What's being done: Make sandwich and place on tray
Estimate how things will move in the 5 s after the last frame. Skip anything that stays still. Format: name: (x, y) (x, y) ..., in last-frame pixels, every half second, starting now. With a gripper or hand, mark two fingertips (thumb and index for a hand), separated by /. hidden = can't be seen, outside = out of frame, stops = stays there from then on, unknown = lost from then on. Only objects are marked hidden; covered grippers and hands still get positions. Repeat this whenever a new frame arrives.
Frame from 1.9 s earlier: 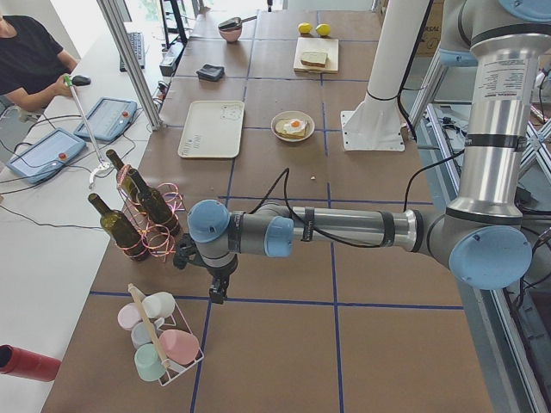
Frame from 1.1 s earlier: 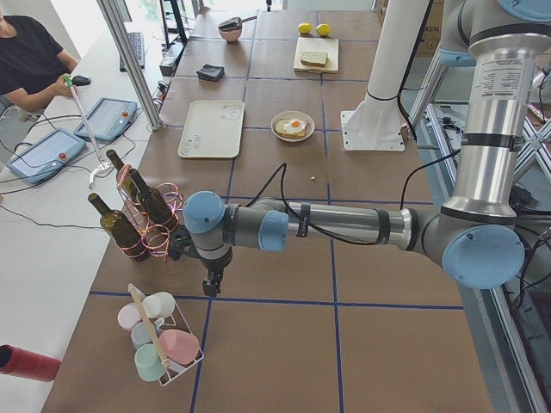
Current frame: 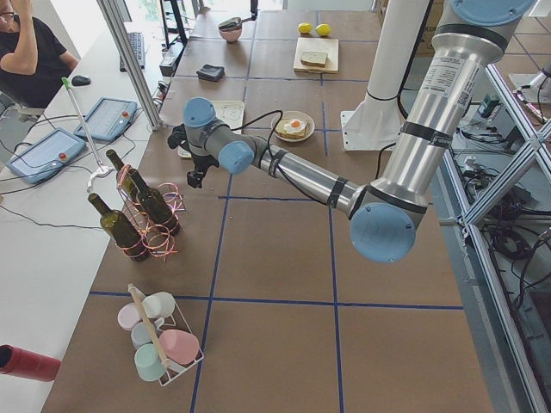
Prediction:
plain bread slice: (313, 59) (313, 59) (313, 59) (313, 59) (313, 59) (313, 59) (313, 59) (313, 59) (311, 58) (304, 57) (295, 66)
hand on the right: (15, 9)/(12, 1) (16, 10)/(12, 2) (17, 12)/(13, 2) (30, 15)/(32, 10) (45, 19)/(55, 20) (57, 76)/(63, 83) (61, 86)/(67, 94) (63, 85)/(69, 91) (66, 86)/(73, 91) stops
robot's left gripper: (201, 184)/(217, 165) (217, 171)/(227, 150) (221, 165)/(230, 144) stops
robot's right gripper: (258, 24)/(260, 20) (280, 34)/(282, 29) (301, 46)/(303, 40) (313, 50)/(313, 44) (317, 58)/(317, 52) (319, 59)/(318, 54) (319, 59)/(319, 54) (319, 58)/(319, 57) (318, 58)/(317, 57) (311, 53)/(311, 53) (297, 59)/(297, 59)

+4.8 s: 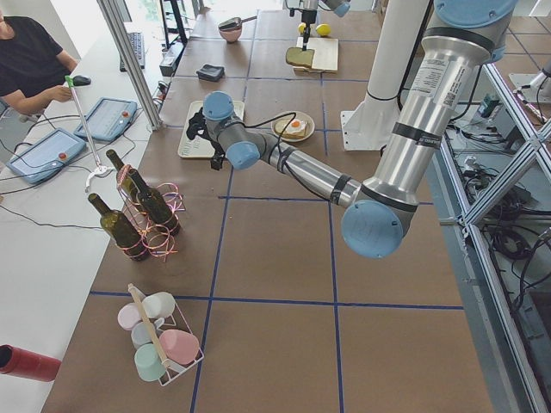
plain bread slice: (300, 57) (291, 77) (283, 97) (287, 108) (291, 120) hidden hidden hidden (292, 123) stops
robot's left gripper: (220, 167)/(229, 146) (220, 168)/(229, 147) (220, 168)/(229, 147) (220, 168)/(229, 147) (220, 167)/(229, 146) (231, 152)/(238, 132) (263, 143)/(265, 126) (283, 142)/(284, 132) (292, 146)/(293, 138) (293, 144)/(293, 140) (293, 139)/(293, 138)
robot's right gripper: (305, 54)/(305, 54) (289, 69)/(289, 69) (291, 101)/(291, 101) (298, 115)/(298, 115) (296, 116)/(296, 115) (279, 100)/(281, 96) (267, 77)/(269, 70) (265, 60)/(265, 53) (262, 53)/(263, 46) stops

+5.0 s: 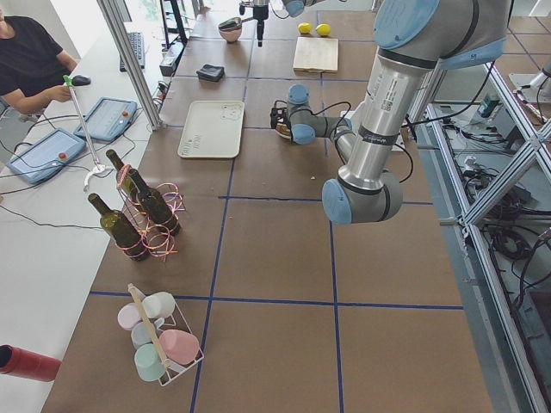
plain bread slice: (293, 122) (269, 117) (245, 111) (224, 111) (210, 122) (206, 123) stops
white plate with egg toast: (294, 126) (272, 120) (249, 115) (229, 114) (215, 125) (211, 126) stops
robot's left gripper: (293, 138)/(293, 138) (281, 128)/(281, 128) (252, 125)/(252, 124) (234, 127)/(234, 126) (229, 134)/(228, 134) (225, 136)/(225, 136) (223, 139)/(219, 133) (227, 148)/(221, 130) (224, 150)/(225, 132) (223, 157)/(230, 141) (221, 153)/(229, 137)
robot's right gripper: (262, 49)/(263, 42) (264, 41)/(263, 34) (271, 29)/(269, 21) (276, 24)/(275, 17) stops

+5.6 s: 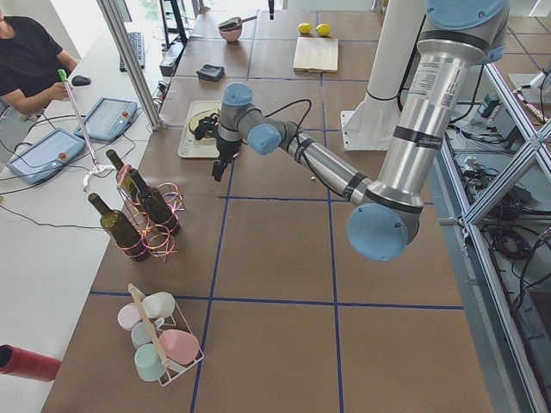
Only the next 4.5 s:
robot's left gripper: (218, 179)/(229, 163) (214, 230)/(229, 211) (227, 280)/(241, 253) (234, 300)/(244, 270) (232, 302)/(241, 271) stops
robot's right gripper: (274, 23)/(273, 16) (273, 22)/(273, 15) (273, 19)/(273, 13) (274, 17)/(275, 12) (274, 16)/(275, 11) (274, 12)/(275, 7) stops

